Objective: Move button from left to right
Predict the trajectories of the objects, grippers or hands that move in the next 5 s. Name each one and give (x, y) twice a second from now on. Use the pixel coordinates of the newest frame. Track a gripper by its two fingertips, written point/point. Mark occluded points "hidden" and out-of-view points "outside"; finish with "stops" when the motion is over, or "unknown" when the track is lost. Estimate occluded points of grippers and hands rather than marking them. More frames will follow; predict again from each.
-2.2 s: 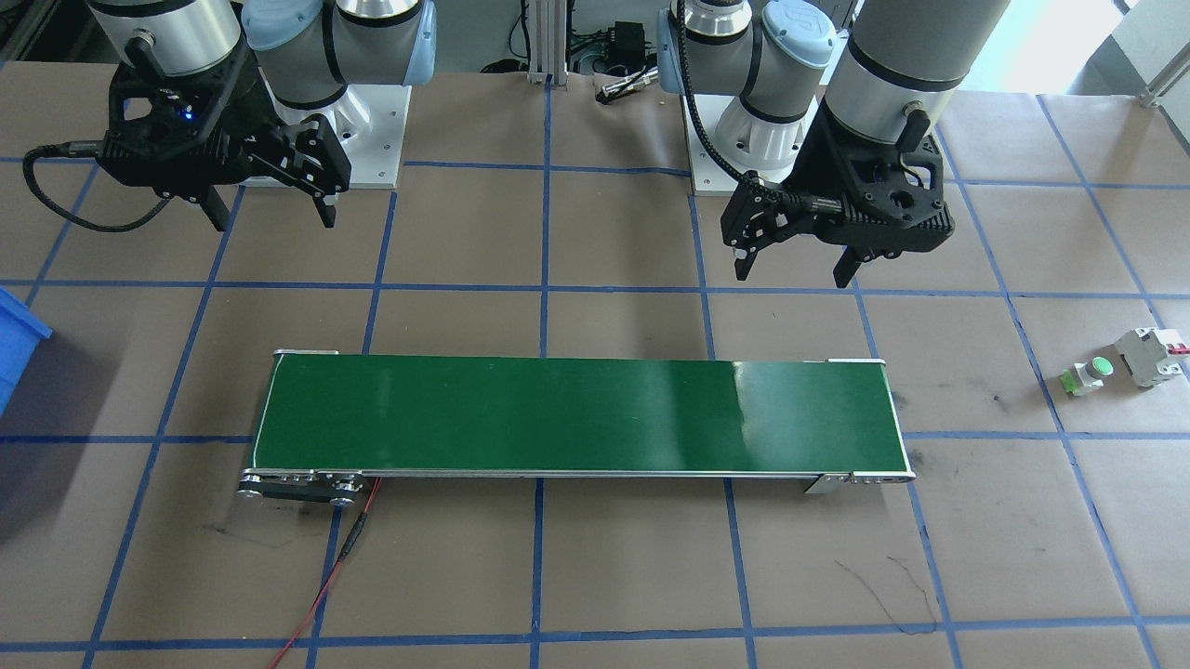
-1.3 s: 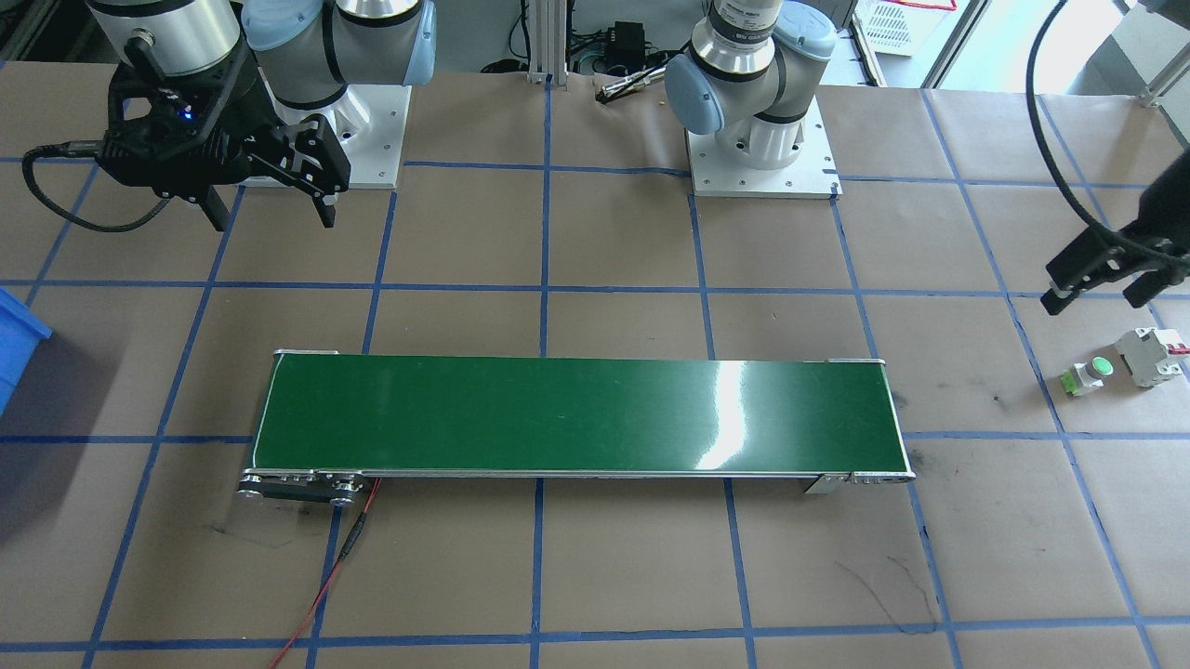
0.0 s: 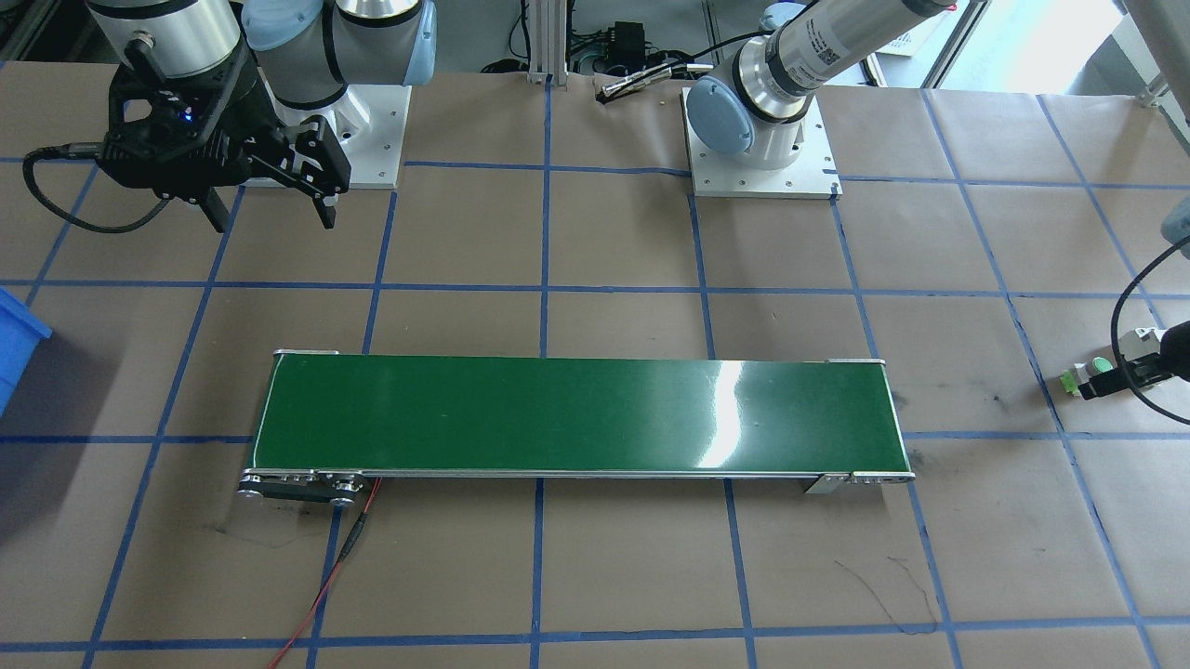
green push button with white body: (1086, 375) (1086, 375) (1086, 375) (1085, 378) (1062, 386) (1022, 398) (983, 410) (926, 424) (888, 427) (860, 426) (824, 425)
robot's left gripper: (1138, 377)/(1088, 393) (1120, 377)/(1071, 393) (1110, 368)/(1065, 383) (1073, 375)/(1073, 375) (1086, 371)/(1086, 371) (1109, 361)/(1109, 361) (1000, 397)/(1000, 397) (916, 425)/(916, 425) (884, 421)/(870, 420) (909, 413)/(841, 412) (899, 356)/(825, 356)

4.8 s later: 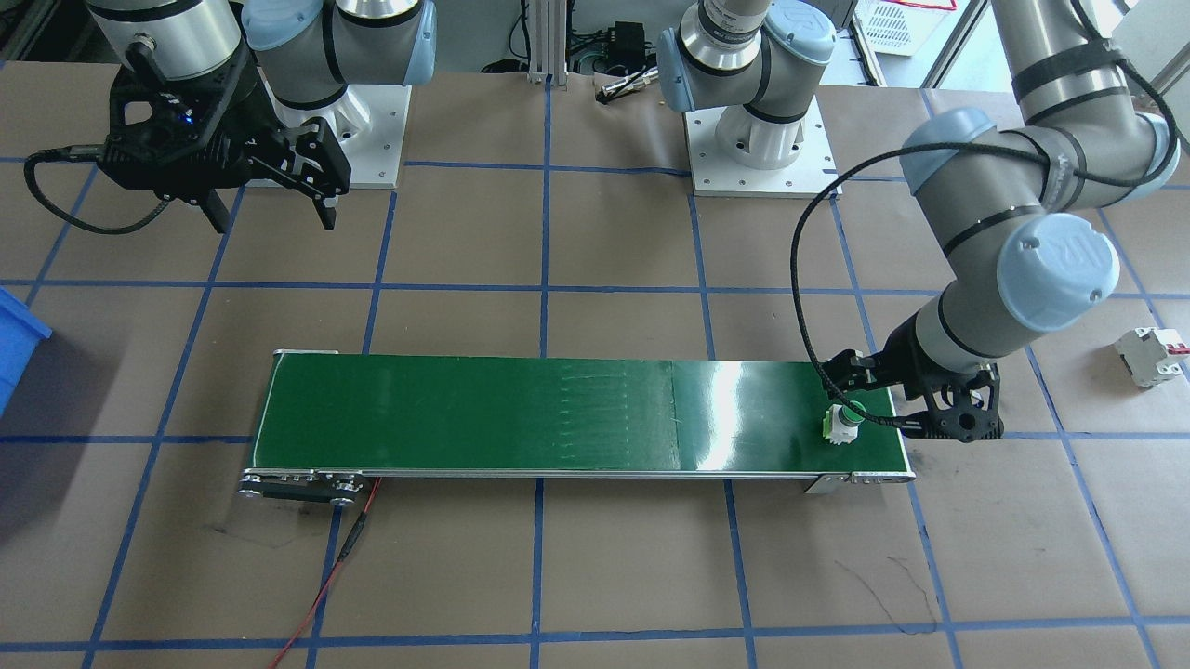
green push button with white body: (840, 426) (805, 424) (769, 423) (731, 422) (690, 420) (651, 420) (613, 420) (570, 419) (528, 418) (486, 418) (441, 420)
robot's left gripper: (906, 395)/(835, 395) (903, 313)/(824, 313) (927, 286)/(845, 290) (926, 298)/(845, 303) (925, 306)/(845, 310) (926, 317)/(846, 322) (929, 306)/(850, 318) (933, 308)/(852, 319) (898, 282)/(816, 288) (879, 244)/(797, 245) (885, 248)/(803, 250)
robot's right gripper: (328, 223)/(229, 227) (328, 223)/(230, 226) (333, 243)/(236, 246) (337, 320)/(242, 322) (355, 372)/(266, 376) (362, 391)/(281, 393) (379, 395)/(301, 398) (375, 396)/(302, 400) (376, 397)/(305, 397) (396, 399)/(327, 390) (434, 399)/(363, 391)

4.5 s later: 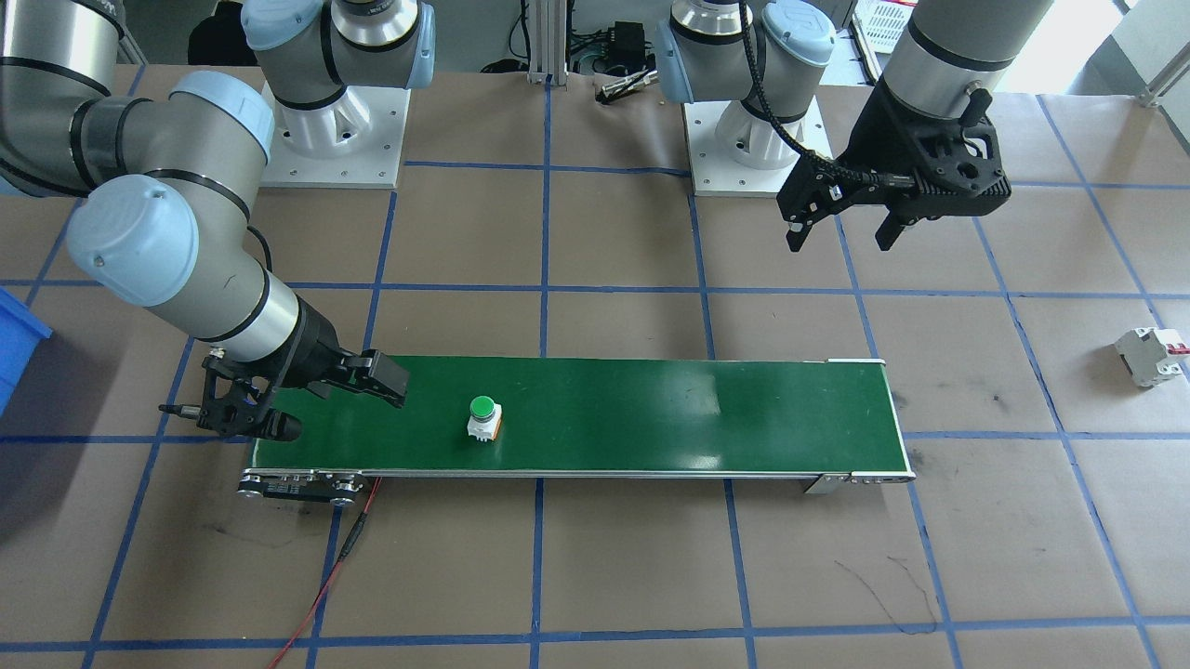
green push button with white body: (483, 418) (439, 420) (394, 422) (348, 425) (302, 429) hidden hidden hidden hidden hidden hidden
robot's right gripper: (398, 399)/(330, 390) (434, 399)/(364, 392) (403, 428)/(373, 423) (366, 433)/(352, 431) (336, 439)/(317, 440) (194, 433)/(171, 438) outside outside outside outside outside

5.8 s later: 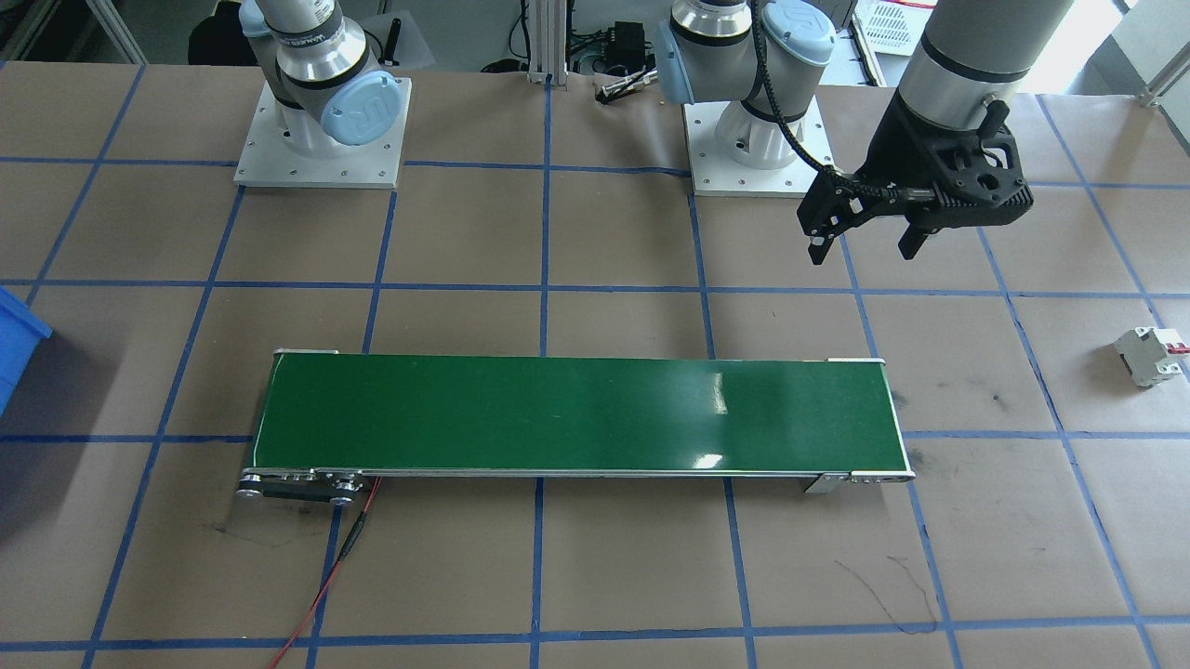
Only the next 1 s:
robot's right gripper: outside outside (190, 215)/(78, 245)

